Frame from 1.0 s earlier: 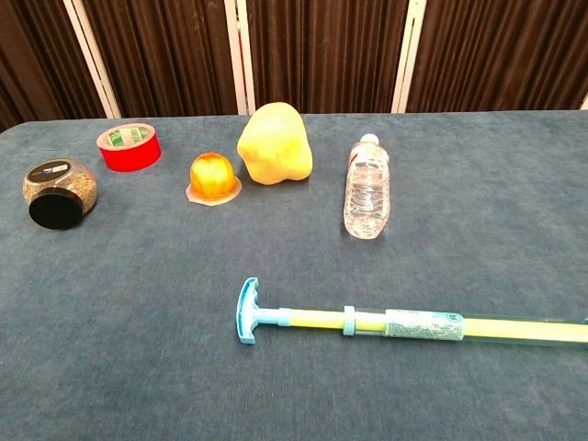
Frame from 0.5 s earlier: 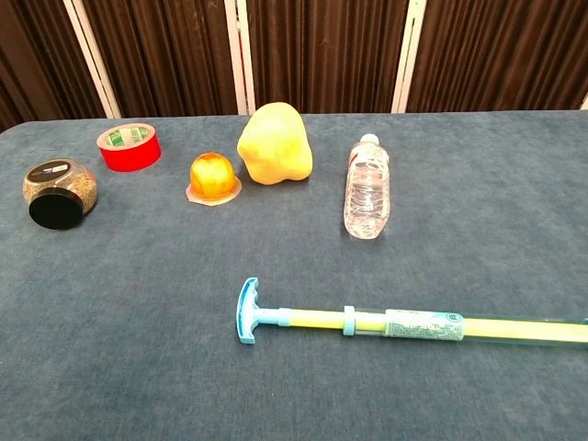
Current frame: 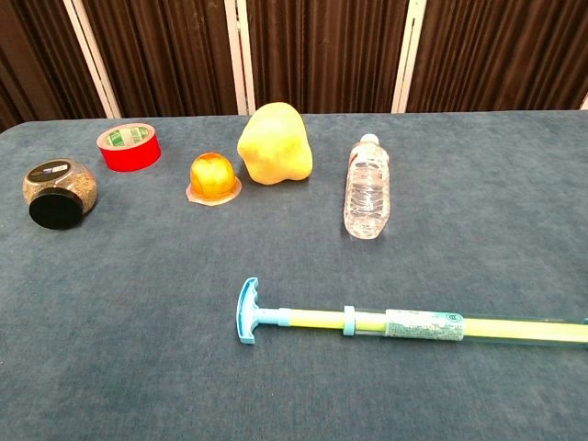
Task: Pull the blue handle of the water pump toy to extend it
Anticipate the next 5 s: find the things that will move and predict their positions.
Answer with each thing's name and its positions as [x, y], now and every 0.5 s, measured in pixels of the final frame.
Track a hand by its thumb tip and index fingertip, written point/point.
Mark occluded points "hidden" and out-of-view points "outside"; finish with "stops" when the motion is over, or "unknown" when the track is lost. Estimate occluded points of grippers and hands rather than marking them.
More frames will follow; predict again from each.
blue and yellow water pump toy: [421, 324] [421, 324] [421, 324] [420, 323] [421, 323] [424, 308] [414, 310] [395, 322] [386, 330] [383, 330] [388, 299]
left robot hand: outside outside outside outside outside outside [124, 273]/[147, 230] [187, 279]/[202, 233] [217, 316]/[229, 260] [227, 322]/[228, 283] [225, 281]/[224, 269]
right robot hand: outside outside outside [568, 357]/[563, 321] [565, 355]/[570, 327] [558, 357]/[568, 329] [549, 356]/[556, 325] [533, 365]/[538, 333] [525, 370]/[531, 337] [525, 369]/[531, 335] [540, 343]/[547, 309]

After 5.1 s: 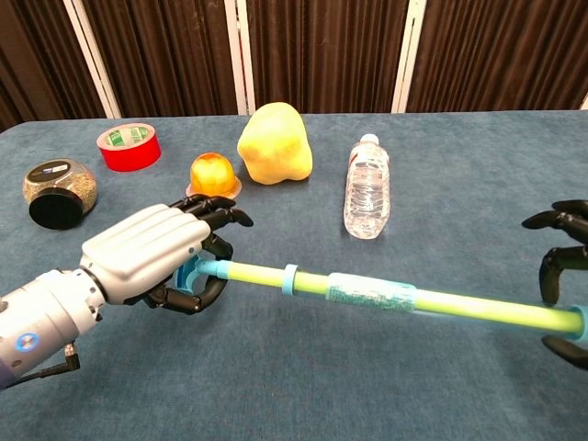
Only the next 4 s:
blue and yellow water pump toy: [389, 295] [390, 277] [384, 257] [369, 232] [351, 214] [342, 205] [337, 197] [337, 210] [346, 253]
left robot hand: [224, 275]/[223, 266] [201, 261]/[200, 253] [162, 244]/[159, 237] [115, 217]/[114, 207] [66, 201]/[64, 190] [32, 195]/[31, 184] [6, 191]/[6, 176] [17, 202]/[37, 184] [44, 242]/[85, 191]
right robot hand: [542, 340]/[549, 305] [565, 320]/[572, 289] outside outside outside outside outside outside outside

